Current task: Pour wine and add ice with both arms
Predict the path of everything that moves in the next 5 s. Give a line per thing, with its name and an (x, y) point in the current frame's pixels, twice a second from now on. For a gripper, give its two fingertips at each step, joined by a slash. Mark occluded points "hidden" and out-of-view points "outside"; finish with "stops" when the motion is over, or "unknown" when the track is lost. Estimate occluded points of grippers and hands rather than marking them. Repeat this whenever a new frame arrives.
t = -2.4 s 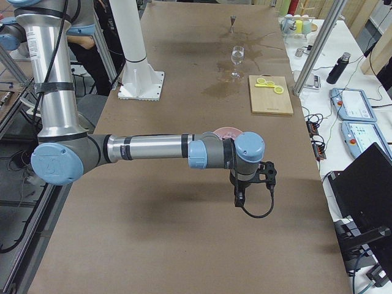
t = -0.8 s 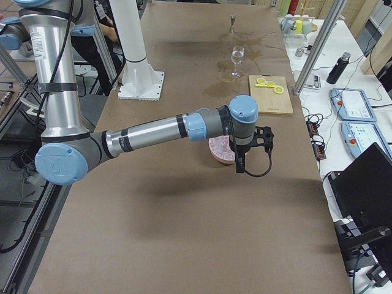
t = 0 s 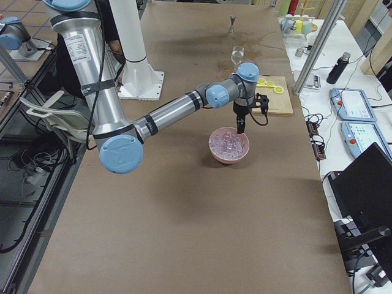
robot's left gripper: outside/(226, 1) (222, 3)/(223, 7) (225, 8)/(227, 12) (227, 12)/(228, 17) (228, 14)/(229, 19) (228, 16)/(229, 22) (229, 19)/(230, 24) (231, 19)/(232, 24) (232, 20)/(233, 25) (233, 22)/(234, 27) (233, 24)/(234, 28)
robot's right gripper: (239, 120)/(239, 134) (239, 130)/(239, 137) (240, 140)/(240, 148) (236, 141)/(235, 150) (228, 140)/(228, 149) (226, 139)/(225, 148) (226, 141)/(226, 150) (228, 143)/(228, 150) stops

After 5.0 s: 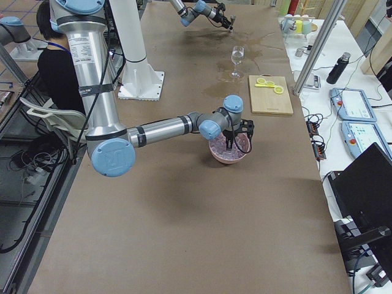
steel jigger: (232, 24) (232, 24) (232, 24) (232, 24) (232, 24) (233, 24) (234, 23) (235, 22) (238, 21) (241, 18) (247, 13)
clear ice cube: (231, 148) (231, 148) (236, 142) (240, 132) (242, 125) (242, 125) (243, 124) (243, 124) (245, 120) (248, 117) (250, 114)
robot's left gripper: (233, 24)/(234, 28) (233, 25)/(234, 29) (233, 24)/(234, 29) (234, 24)/(234, 28) (235, 24)/(235, 27) (235, 23)/(236, 27) (237, 25)/(237, 26) (239, 23)/(239, 24) (241, 22)/(242, 23) (244, 20)/(245, 21) (250, 15)/(251, 17)
robot's right gripper: (229, 143)/(229, 150) (230, 145)/(230, 149) (236, 138)/(235, 143) (240, 124)/(240, 129) (241, 121)/(241, 125) (242, 120)/(241, 124) (241, 120)/(241, 124) (242, 120)/(241, 124) (243, 118)/(242, 122) (247, 112)/(247, 116) (249, 110)/(249, 114)

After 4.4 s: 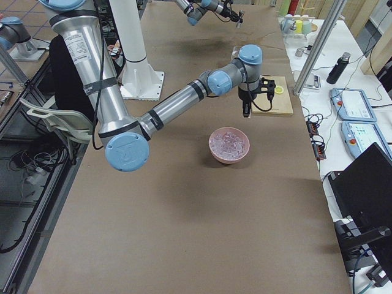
steel jigger: (240, 19) (246, 14) (249, 17) (251, 25) (248, 29) (245, 32) (241, 34) stops
clear ice cube: (247, 117) (250, 114) (251, 114) (252, 114) (253, 114) (253, 114) (253, 115) (254, 118) (255, 120) (258, 121) (261, 122)
robot's left gripper: (244, 20)/(244, 22) (249, 16)/(250, 18) (255, 11)/(255, 13) (257, 23)/(257, 25) (252, 33)/(252, 35) (250, 33)/(249, 35) (245, 37)/(245, 40) stops
robot's right gripper: (246, 113)/(246, 117) (249, 110)/(248, 114) (250, 109)/(249, 113) (251, 109)/(250, 114) (251, 110)/(251, 114) (251, 110)/(251, 115) (252, 111)/(252, 115) (253, 113)/(252, 117) (254, 117)/(254, 121) (259, 119)/(258, 124) (261, 120)/(260, 124)

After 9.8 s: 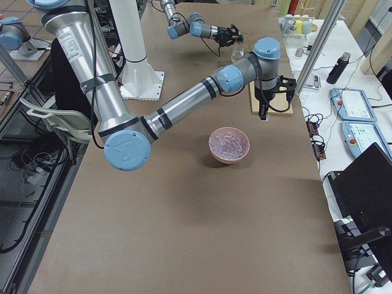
steel jigger: (239, 39) (239, 38) (239, 37) (240, 35) (241, 32) (243, 28) (247, 21) (252, 14) hidden hidden hidden
clear ice cube: (265, 119) (265, 119) (265, 118) (265, 116) (265, 110) (264, 105) (258, 93) (252, 80) (248, 68) (244, 56) (241, 48)
robot's left gripper: (244, 36)/(243, 39) (244, 34)/(243, 37) (244, 33)/(243, 36) (244, 32)/(243, 36) (245, 33)/(244, 37) (248, 28)/(247, 31) (252, 23)/(251, 26) (254, 16)/(254, 19) (249, 11)/(248, 13) (244, 7)/(244, 9) (243, 6)/(243, 7)
robot's right gripper: (264, 115)/(264, 119) (265, 115)/(264, 119) (264, 114)/(264, 119) (265, 114)/(264, 118) (265, 113)/(264, 118) (263, 101)/(262, 106) (258, 86)/(256, 90) (251, 78)/(250, 81) (249, 67)/(248, 70) (245, 53)/(243, 56) (241, 45)/(239, 48)

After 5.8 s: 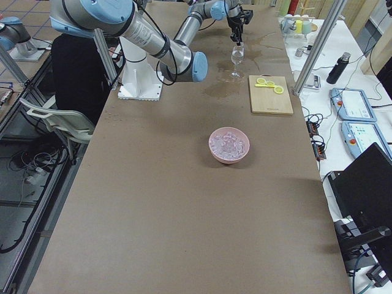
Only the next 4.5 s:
clear ice cube: (240, 45) (240, 45) (240, 46) (239, 46) (238, 53) (237, 60) stops
robot's left gripper: (240, 10)/(240, 11) (240, 16)/(240, 17) (238, 19)/(238, 21) (238, 20)/(238, 22) (237, 23)/(237, 24) (237, 24)/(237, 26) stops
robot's right gripper: (240, 44)/(239, 47) (243, 46)/(241, 49) (240, 45)/(239, 48) (240, 45)/(239, 48) (243, 40)/(239, 48) (256, 40)/(252, 51) (271, 61)/(268, 73) (283, 89)/(284, 103) (287, 114)/(289, 130) (286, 132)/(289, 150)

